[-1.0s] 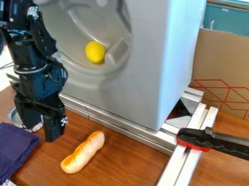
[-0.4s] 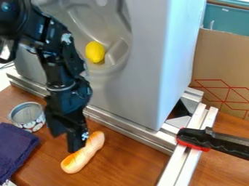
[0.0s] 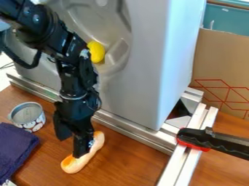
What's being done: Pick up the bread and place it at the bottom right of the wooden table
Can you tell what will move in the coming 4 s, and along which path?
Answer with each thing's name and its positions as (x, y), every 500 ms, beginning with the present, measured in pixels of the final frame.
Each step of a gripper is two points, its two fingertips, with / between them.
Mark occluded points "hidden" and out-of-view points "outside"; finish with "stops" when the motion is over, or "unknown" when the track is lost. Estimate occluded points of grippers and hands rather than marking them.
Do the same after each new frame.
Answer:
toy bread loaf: (83, 152) (82, 151) (81, 151) (94, 134) (125, 153) (137, 179) (136, 184) stops
black robot gripper: (63, 139)/(80, 156) (67, 148)/(82, 164) (69, 153)/(82, 166) (81, 138)/(95, 152) (112, 155)/(128, 170) (125, 180)/(144, 185) (109, 183)/(133, 185) (85, 177)/(109, 185) (62, 170)/(85, 185)

